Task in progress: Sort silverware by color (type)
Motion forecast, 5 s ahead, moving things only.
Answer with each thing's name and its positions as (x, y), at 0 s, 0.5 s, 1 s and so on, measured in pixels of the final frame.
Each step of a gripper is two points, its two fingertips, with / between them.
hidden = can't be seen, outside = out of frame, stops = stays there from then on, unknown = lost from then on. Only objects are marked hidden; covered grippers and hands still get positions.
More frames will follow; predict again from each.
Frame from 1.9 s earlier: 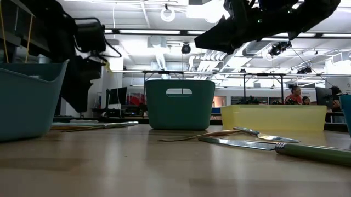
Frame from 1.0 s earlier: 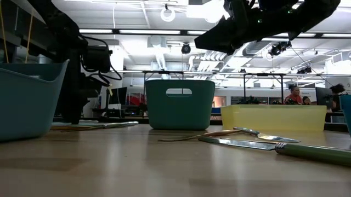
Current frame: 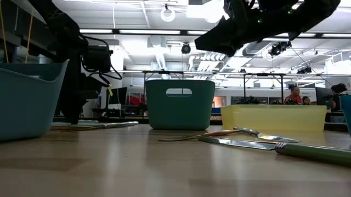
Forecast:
gray-handled knife: (75, 123) (80, 105) (103, 51) (125, 22) (137, 24) (149, 30) (163, 31) (165, 29) (169, 33) (172, 37) (178, 38)
robot's left gripper: (68, 126)/(69, 126) (75, 106)/(75, 106) (103, 53)/(104, 52) (132, 11)/(132, 10) (137, 26)/(137, 25) (151, 30)/(151, 29) (163, 35)/(163, 34) (169, 32)/(169, 31) (176, 37)/(177, 36) (176, 41)/(176, 40) (172, 44)/(173, 41)
robot's right gripper: (195, 43)/(196, 47) (196, 45)/(196, 49) (196, 45)/(196, 49) (196, 45)/(196, 49) (195, 43)/(196, 48) (185, 23)/(186, 30) (170, 25)/(173, 32) (169, 22)/(171, 28) (169, 22)/(170, 29) (169, 26)/(169, 28) (172, 27)/(172, 28)

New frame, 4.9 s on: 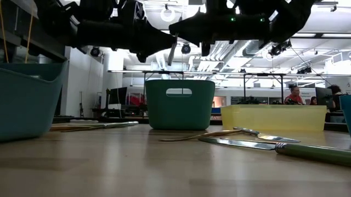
gray-handled knife: (175, 40) (202, 38) (223, 36) (248, 57) (282, 95) (289, 110) hidden hidden hidden hidden hidden
yellow plastic bin: (274, 118) (274, 118) (274, 118) (274, 118) (274, 118) (277, 118) (281, 118) stops
robot's left gripper: (175, 44)/(175, 41) (149, 41)/(150, 38) (134, 34)/(134, 31) (134, 36)/(134, 32) (134, 36)/(134, 32) (134, 36)/(134, 33) (134, 36)/(134, 33) (134, 36)/(134, 33) (133, 39)/(134, 35) stops
robot's right gripper: (170, 27)/(170, 29) (193, 33)/(194, 33) (219, 37)/(219, 38) (242, 67)/(243, 67) (269, 104)/(270, 103) (278, 120)/(278, 120) (275, 118)/(277, 117) (252, 72)/(256, 74) (218, 60)/(222, 65) (237, 95)/(244, 99) (238, 124)/(245, 124)

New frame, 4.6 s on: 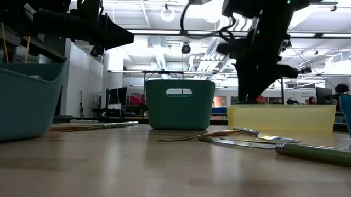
gray-handled knife: (266, 135) (266, 135) (266, 135) (271, 136) (286, 135) (270, 124) (263, 105) (285, 61) (219, 38) (194, 38) (198, 39)
robot's left gripper: (133, 39)/(134, 36) (133, 40)/(134, 37) (133, 40)/(134, 37) (133, 40)/(134, 37) (133, 40)/(134, 37) (133, 40)/(134, 37) (133, 40)/(134, 37) (134, 37)/(134, 33) (134, 17)/(132, 10) (132, 11)/(130, 5) (132, 11)/(130, 6)
robot's right gripper: (242, 102)/(249, 103) (235, 125)/(243, 125) (233, 124)/(240, 124) (235, 133)/(242, 132) (238, 133)/(241, 133) (238, 133)/(241, 132) (236, 109)/(238, 109) (225, 61)/(227, 63) (170, 7)/(171, 10) (172, 3)/(173, 5) outside

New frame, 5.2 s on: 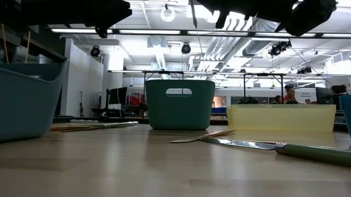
gray-handled knife: (198, 34) (228, 58) (257, 81) (281, 100) hidden hidden hidden hidden hidden hidden hidden
robot's left gripper: (131, 11)/(130, 6) (130, 8)/(128, 2) (130, 9)/(128, 4) (130, 10)/(128, 5) (130, 10)/(128, 5) (130, 10)/(128, 5) (130, 13)/(128, 8) (130, 15)/(129, 10) (131, 18)/(129, 13) stops
robot's right gripper: outside (198, 20)/(199, 21) (231, 49)/(232, 48) (251, 102)/(252, 101) (254, 126)/(255, 126) (250, 127)/(254, 125) (242, 99)/(247, 98) (207, 23)/(207, 31) outside/(206, 8) (206, 3)/(205, 12) (206, 3)/(205, 12)

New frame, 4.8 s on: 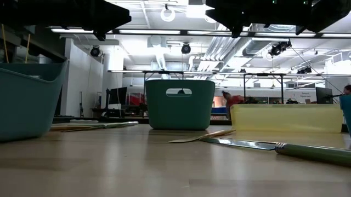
silver table knife: (111, 124) (111, 124) (111, 124) (111, 124) (111, 124) (113, 124) (116, 124) (121, 124) stops
robot's left gripper: (131, 18)/(129, 13) (131, 19)/(129, 14) (130, 37)/(131, 34) (112, 91)/(116, 91) (116, 114)/(120, 114) (113, 120)/(117, 121) (117, 122)/(121, 122) (123, 116)/(127, 116) (125, 116)/(128, 117) (125, 123)/(127, 124) (123, 125)/(124, 125)
robot's right gripper: (206, 3)/(205, 12) (206, 5)/(205, 14) (206, 5)/(205, 14) (205, 13)/(205, 22) (205, 17)/(205, 26) stops

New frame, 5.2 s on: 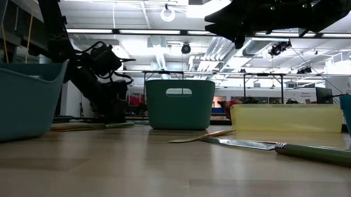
silver table knife: (118, 123) (115, 105) (112, 87) (115, 72) (119, 59) (122, 47) (121, 39) (120, 32) (119, 27) (118, 25) (135, 24)
robot's left gripper: (123, 123)/(124, 123) (127, 104)/(127, 104) (120, 85)/(121, 85) (121, 70)/(122, 70) (125, 57)/(125, 57) (132, 39)/(133, 39) (127, 23)/(127, 22) (125, 27)/(125, 26) (125, 24)/(125, 23) (125, 21)/(125, 20) (140, 25)/(140, 24)
robot's right gripper: (205, 19)/(205, 28) (205, 20)/(205, 29) (205, 22)/(205, 30) (205, 23)/(205, 31) (205, 23)/(205, 31) (205, 24)/(205, 32) (205, 19)/(205, 28) (205, 14)/(205, 22) (205, 24)/(206, 32) (200, 24)/(201, 32) (194, 19)/(195, 28)

